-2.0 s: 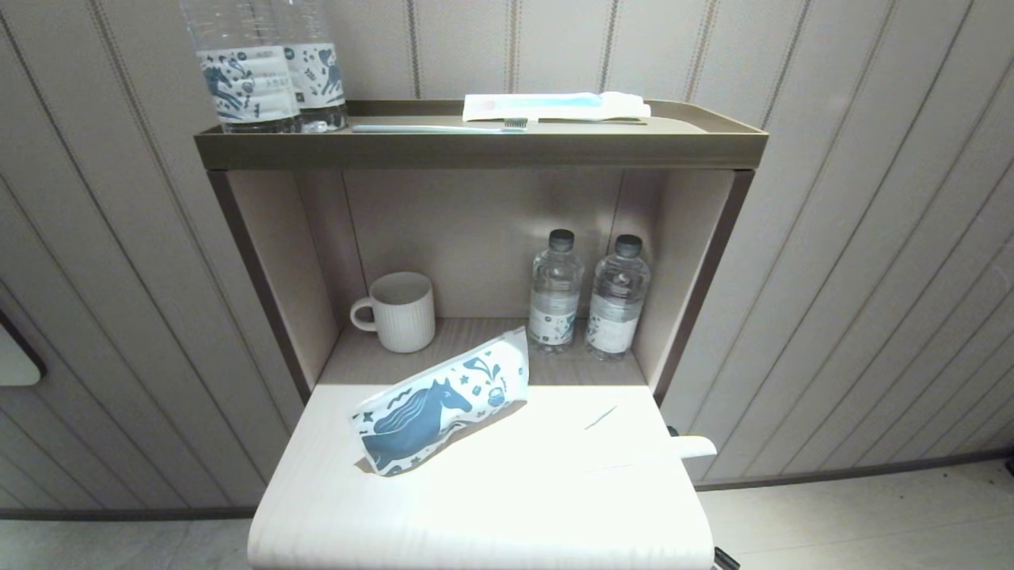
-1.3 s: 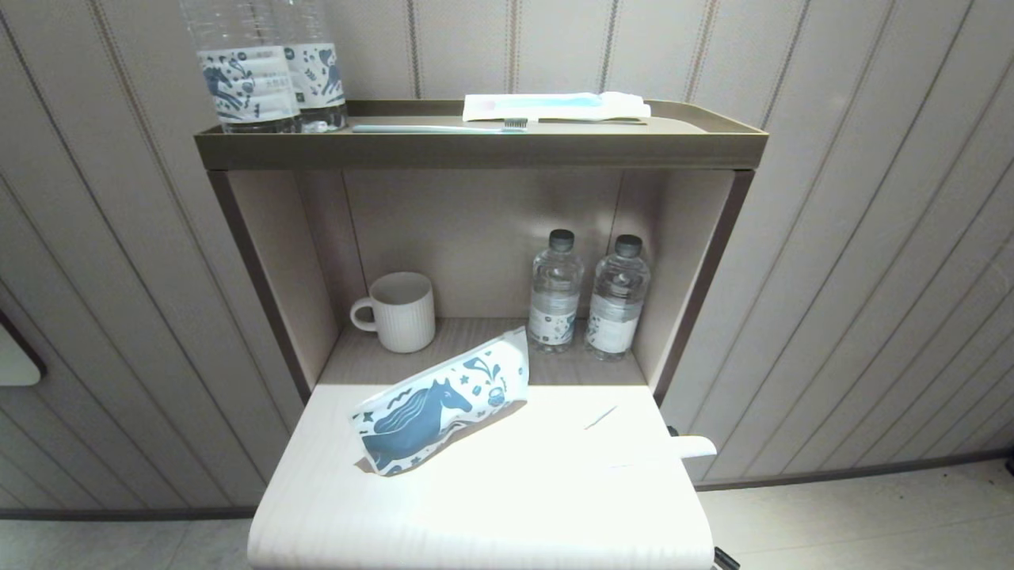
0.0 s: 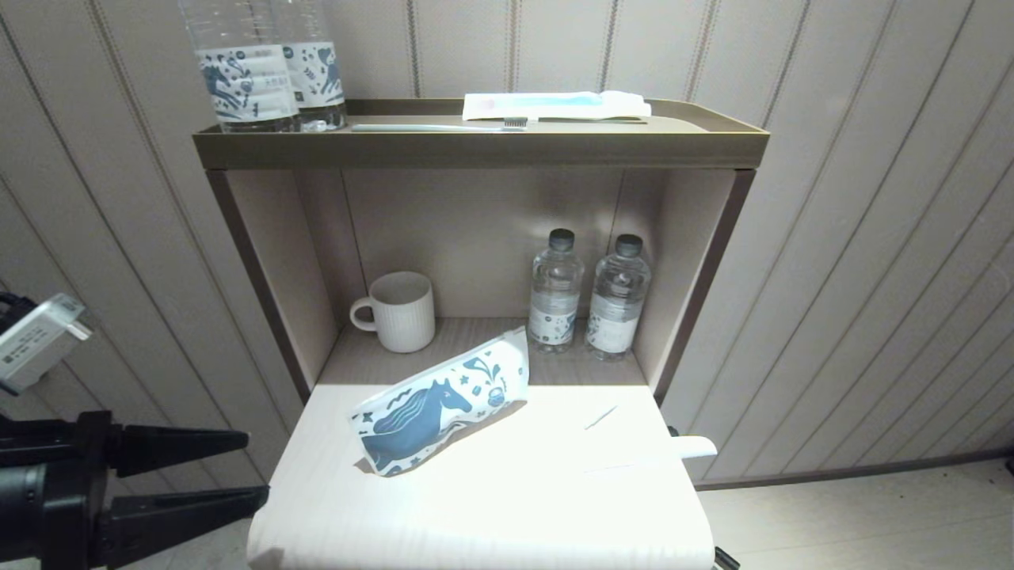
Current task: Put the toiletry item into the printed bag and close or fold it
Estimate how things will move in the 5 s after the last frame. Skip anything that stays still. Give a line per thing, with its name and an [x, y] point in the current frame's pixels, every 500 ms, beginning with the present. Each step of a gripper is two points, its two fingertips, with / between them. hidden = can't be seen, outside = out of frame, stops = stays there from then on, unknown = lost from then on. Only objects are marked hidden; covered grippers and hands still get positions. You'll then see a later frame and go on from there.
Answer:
robot's left gripper: [248, 444]/[267, 499] [320, 436]/[342, 512] [344, 441]/[368, 515] [352, 431]/[377, 503] [323, 447]/[347, 537] [331, 421]/[362, 495] [341, 405]/[373, 467] [357, 401]/[388, 459] [375, 397]/[406, 454] [382, 402]/[411, 462] [386, 411]/[407, 454]

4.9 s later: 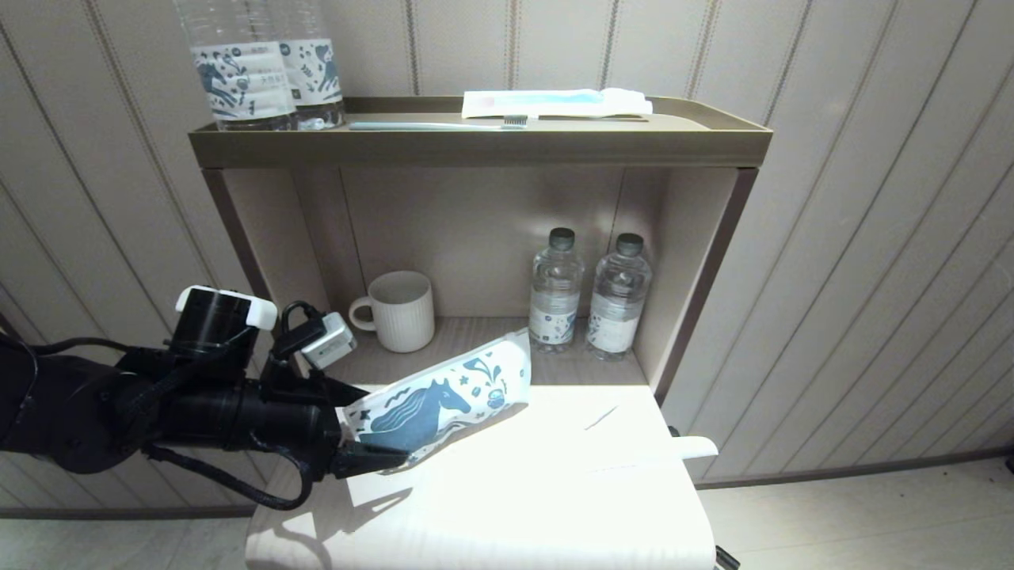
white pouch with blue horse print: [442, 402] [448, 405] [449, 401] [443, 419] [445, 460] [506, 440] [510, 439] [515, 439] stops
robot's left gripper: [383, 406]/[410, 460] [399, 434]/[401, 438] [407, 436]/[408, 437] [378, 443]/[378, 444] [349, 518]/[348, 522] [402, 481]/[402, 484] [411, 478]/[411, 481] [421, 458]/[421, 461] stops
robot's right gripper: outside outside outside outside outside outside [909, 474]/[896, 421] [744, 503]/[743, 413] [649, 507]/[653, 405] [646, 500]/[639, 399] [605, 495]/[607, 398]

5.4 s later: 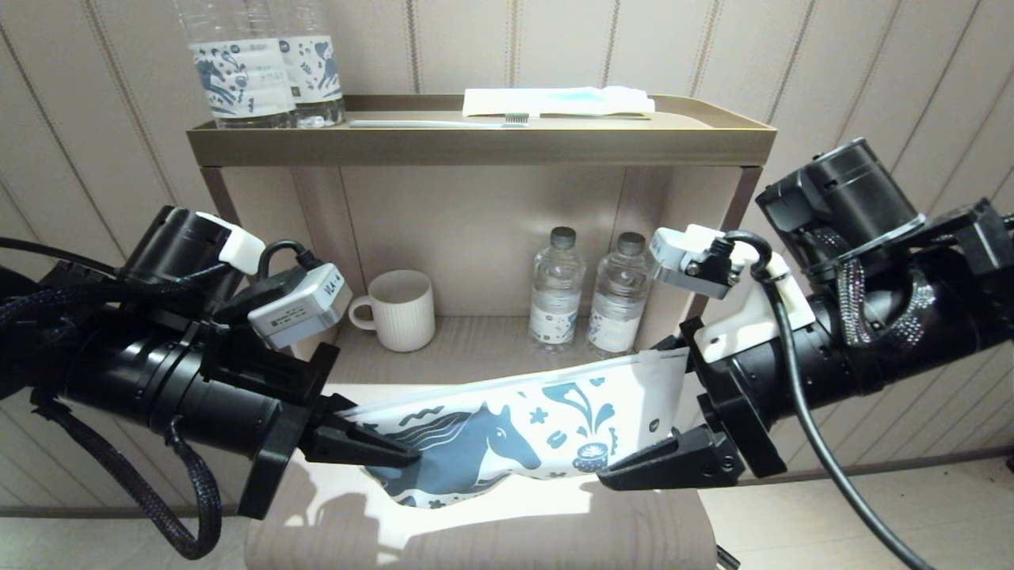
white pouch with blue horse print: [517, 427] [518, 432] [520, 436] [521, 439] [521, 440] [518, 448] [509, 458] [468, 485] [447, 485] [431, 479] [415, 472]
robot's left gripper: [418, 459]/[418, 462] [419, 460]/[418, 463] [420, 459]/[420, 462] [420, 460]/[420, 463] [422, 459]/[422, 461] [427, 436]/[423, 481] [441, 379]/[434, 469] [477, 355]/[483, 454] [505, 346]/[528, 435] [520, 329]/[550, 407] [522, 333]/[554, 409]
robot's right gripper: [602, 487]/[604, 390] [603, 488]/[602, 389] [608, 490]/[605, 390] [610, 454]/[609, 413] [608, 437]/[608, 434] [609, 440]/[609, 437] [604, 458]/[604, 454] [568, 489]/[568, 485] [542, 473]/[542, 469] [527, 470]/[527, 466] [515, 468]/[516, 464]

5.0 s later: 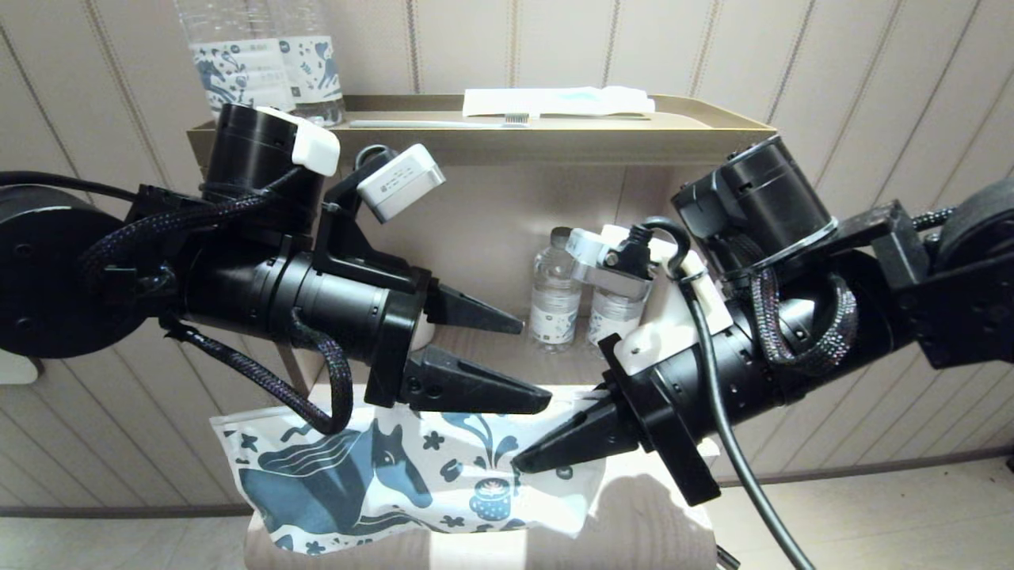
white pouch with blue horse print: [415, 472] [404, 458] [402, 455] [401, 453] [399, 448] [397, 444] [392, 444] [392, 452] [421, 459] [488, 461] [554, 463]
robot's left gripper: [522, 333]/[554, 409] [526, 333]/[558, 414] [526, 344]/[557, 429] [528, 341]/[560, 429] [533, 343]/[566, 432] [535, 347]/[565, 427] [547, 373]/[550, 383] [545, 386]/[546, 390] [539, 396]/[540, 400] [522, 404]/[523, 409] [501, 414]/[502, 418]
robot's right gripper: [515, 468]/[516, 464] [504, 458]/[505, 455] [502, 457]/[502, 453] [499, 453]/[499, 450] [497, 450]/[498, 447] [493, 442]/[493, 439] [492, 441]/[492, 438] [497, 436]/[498, 433] [520, 440]/[521, 437] [576, 449]/[576, 445] [642, 444]/[641, 440]

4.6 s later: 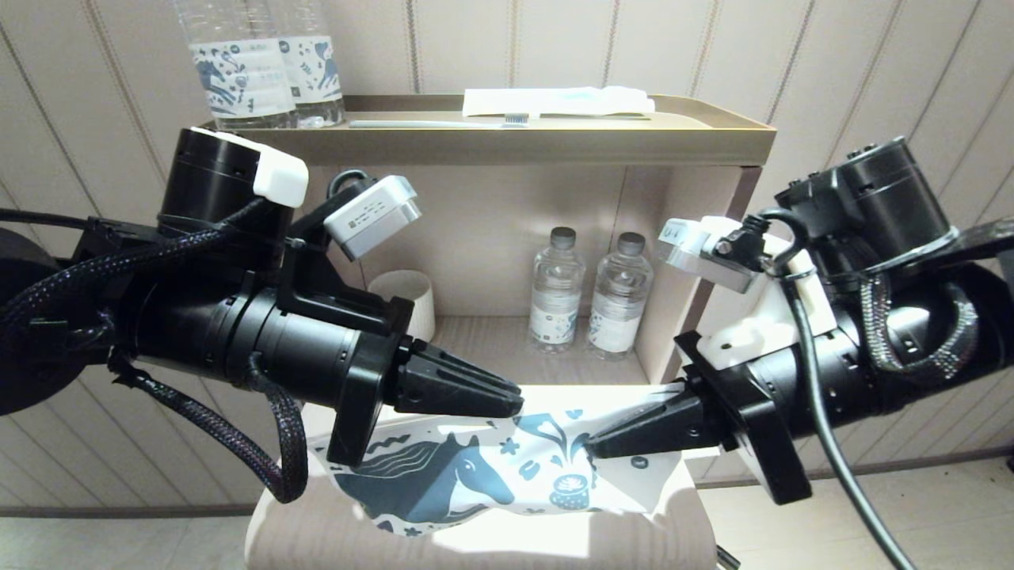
white pouch with blue horse print: [504, 461] [566, 464] [625, 469] [650, 470] [653, 474] [655, 475] [656, 476] [656, 476] [653, 473] [632, 483] [613, 482]
robot's left gripper: [517, 404]/[518, 409] [497, 415]/[498, 419] [484, 411]/[484, 415] [467, 405]/[468, 409] [465, 404]/[466, 408] [466, 401]/[467, 405] [464, 378]/[472, 433] [433, 371]/[437, 438] [427, 382]/[428, 458] [428, 376]/[430, 455] [430, 399]/[427, 442]
robot's right gripper: [590, 447]/[590, 444] [655, 443]/[654, 439] [720, 440]/[718, 436] [748, 439]/[746, 435] [746, 451]/[744, 447] [744, 453]/[741, 449] [743, 453]/[741, 449] [751, 457]/[748, 453] [748, 451]/[745, 447] [725, 471]/[722, 467] [702, 462]/[699, 458]

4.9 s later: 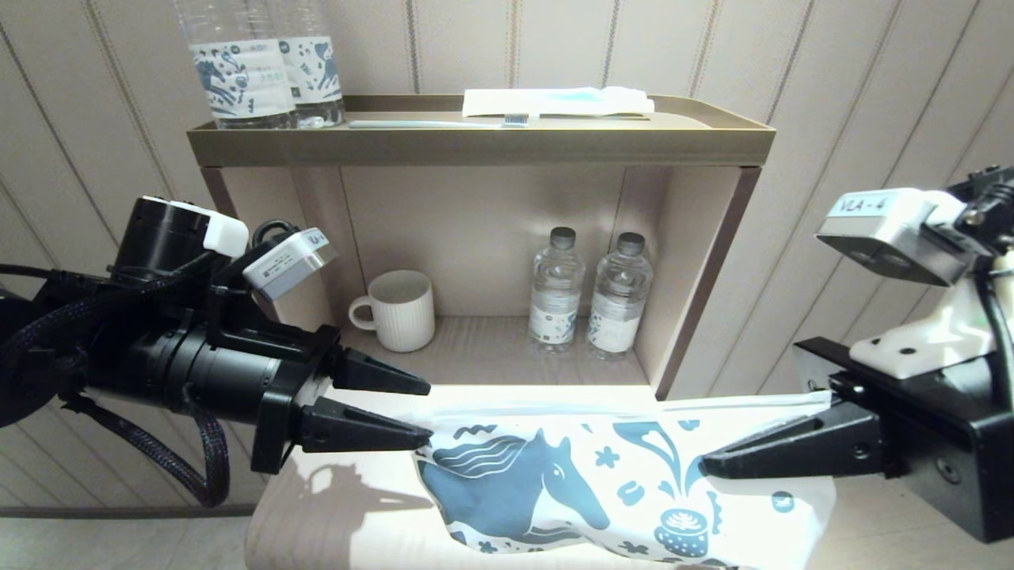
white pouch with blue horse print: [613, 483] [611, 476] [591, 469] [562, 462] [551, 462] [557, 466] [559, 467] [552, 480] [553, 481] [558, 474] [559, 476]
robot's left gripper: [430, 395]/[428, 443] [428, 423]/[428, 425] [428, 423]/[428, 425] [428, 423]/[428, 425] [428, 421]/[428, 423] [428, 420]/[427, 422] [427, 414]/[424, 446] [436, 387]/[429, 462] [428, 363]/[423, 436] [434, 355]/[423, 433] [439, 375]/[405, 473]
robot's right gripper: [705, 464]/[702, 460] [688, 462]/[685, 458] [645, 467]/[643, 464] [587, 460]/[586, 457] [594, 464]/[594, 461] [607, 477]/[606, 473] [605, 474]/[604, 470] [605, 484]/[604, 480] [618, 462]/[616, 459] [618, 452]/[617, 448] [627, 464]/[625, 460]

